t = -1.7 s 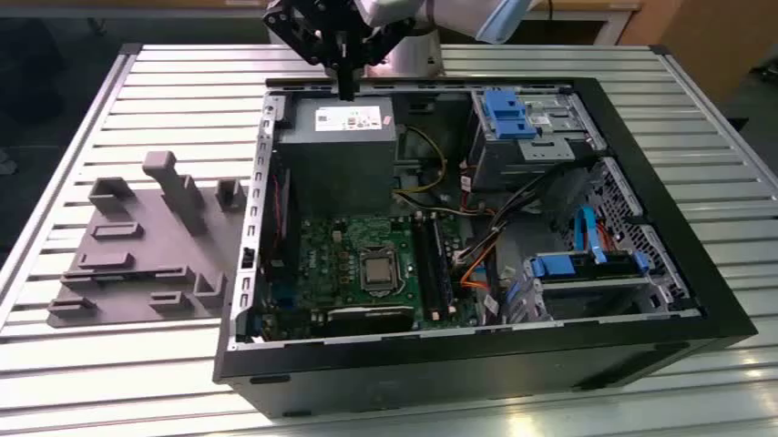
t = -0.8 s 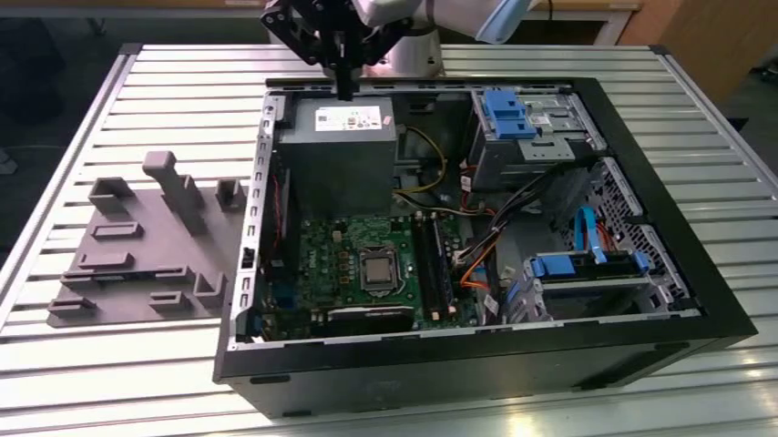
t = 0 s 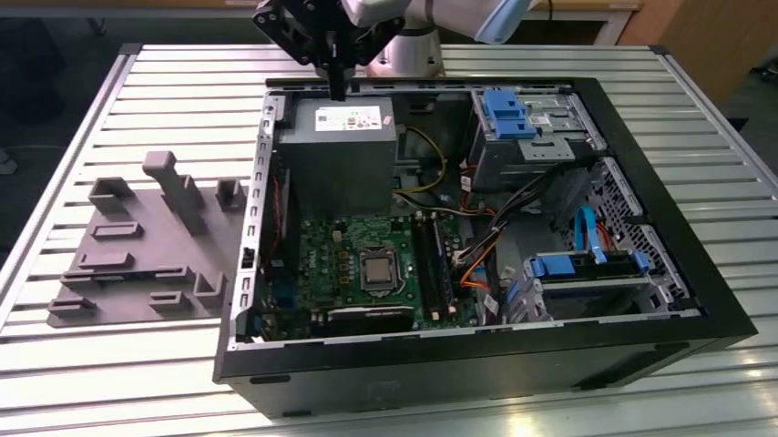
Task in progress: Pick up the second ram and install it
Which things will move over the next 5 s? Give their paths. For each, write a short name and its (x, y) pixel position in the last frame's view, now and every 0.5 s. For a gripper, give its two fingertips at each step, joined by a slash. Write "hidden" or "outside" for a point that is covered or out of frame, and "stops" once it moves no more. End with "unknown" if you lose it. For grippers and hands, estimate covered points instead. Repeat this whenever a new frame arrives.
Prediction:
gripper: (341, 102)/(340, 102) (335, 102)/(335, 102) (330, 102)/(330, 102) (325, 102)/(325, 102) (322, 102)/(321, 102) (320, 102)/(319, 102) (317, 102)/(316, 102) (313, 102)/(313, 102) (310, 103)/(309, 103) (306, 103)/(306, 103) (302, 103)/(301, 103)

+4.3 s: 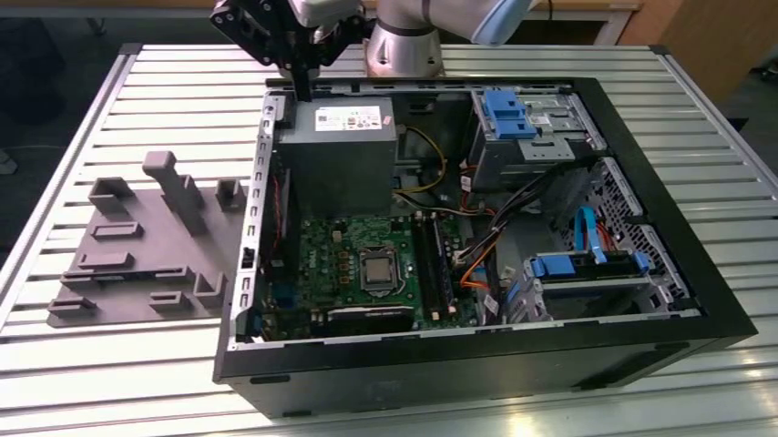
gripper: (308, 103)/(307, 103) (304, 103)/(303, 103) (300, 103)/(299, 103) (295, 103)/(295, 103) (292, 103)/(291, 103) (289, 103)/(288, 103) (285, 103)/(285, 103) (282, 103)/(282, 103) (279, 103)/(279, 103) (276, 103)/(275, 103) (272, 104)/(271, 104)

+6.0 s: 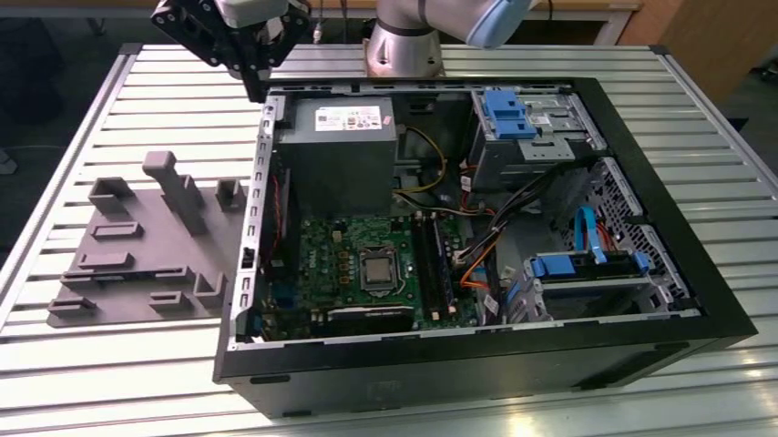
gripper: (262, 104)/(262, 104) (257, 104)/(257, 104) (254, 104)/(253, 104) (250, 104)/(250, 104) (247, 104)/(246, 104) (244, 104)/(243, 104) (240, 104)/(240, 104) (237, 105)/(236, 105) (233, 105)/(233, 105) (230, 105)/(229, 105) (226, 105)/(226, 105)

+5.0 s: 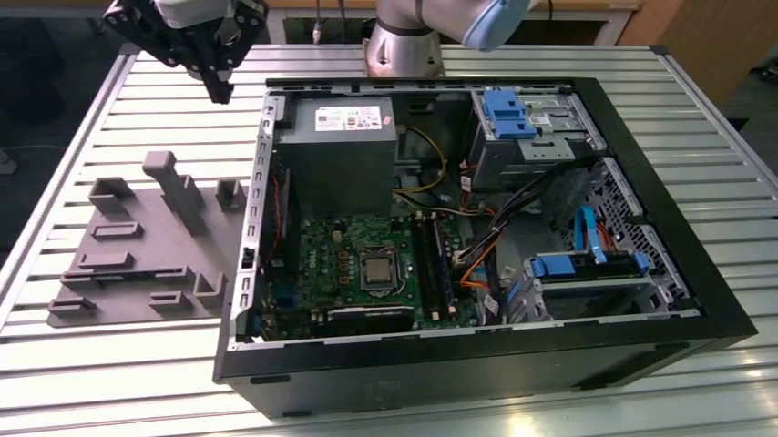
gripper: (226, 105)/(226, 105) (224, 105)/(223, 105) (221, 105)/(220, 105) (217, 105)/(217, 105) (214, 105)/(214, 105) (211, 105)/(210, 105) (207, 105)/(207, 105) (204, 105)/(204, 105) (201, 105)/(201, 105) (198, 106)/(198, 106) (195, 106)/(194, 106)

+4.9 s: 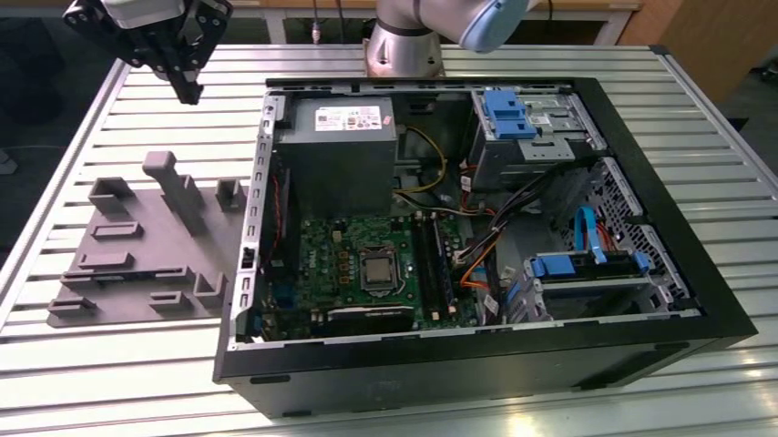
gripper: (195, 106)/(195, 106) (192, 106)/(191, 106) (189, 106)/(188, 106) (185, 106)/(185, 106) (182, 106)/(181, 106) (178, 106)/(177, 106) (175, 106)/(174, 106) (172, 106)/(171, 106) (168, 106)/(168, 106) (165, 107)/(164, 107) (161, 107)/(160, 107)

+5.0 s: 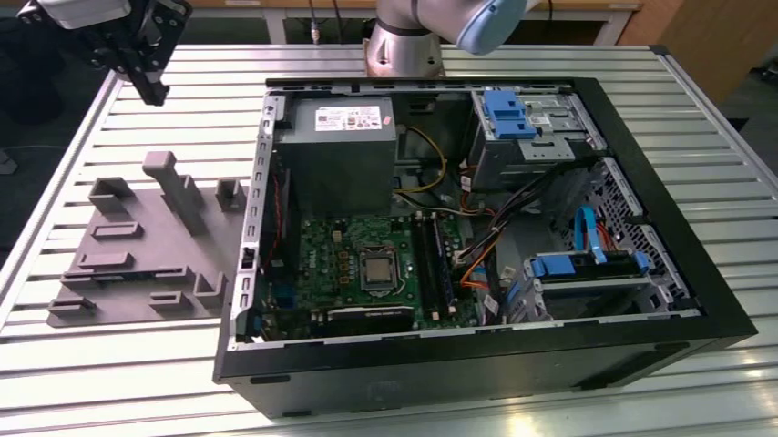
gripper: (161, 107)/(160, 107) (157, 107)/(157, 107) (154, 108)/(153, 108) (150, 109)/(150, 109) (148, 110)/(147, 110) (145, 111)/(144, 111) (143, 112)/(142, 112) (141, 112)/(141, 112) (140, 113)/(139, 113) stops

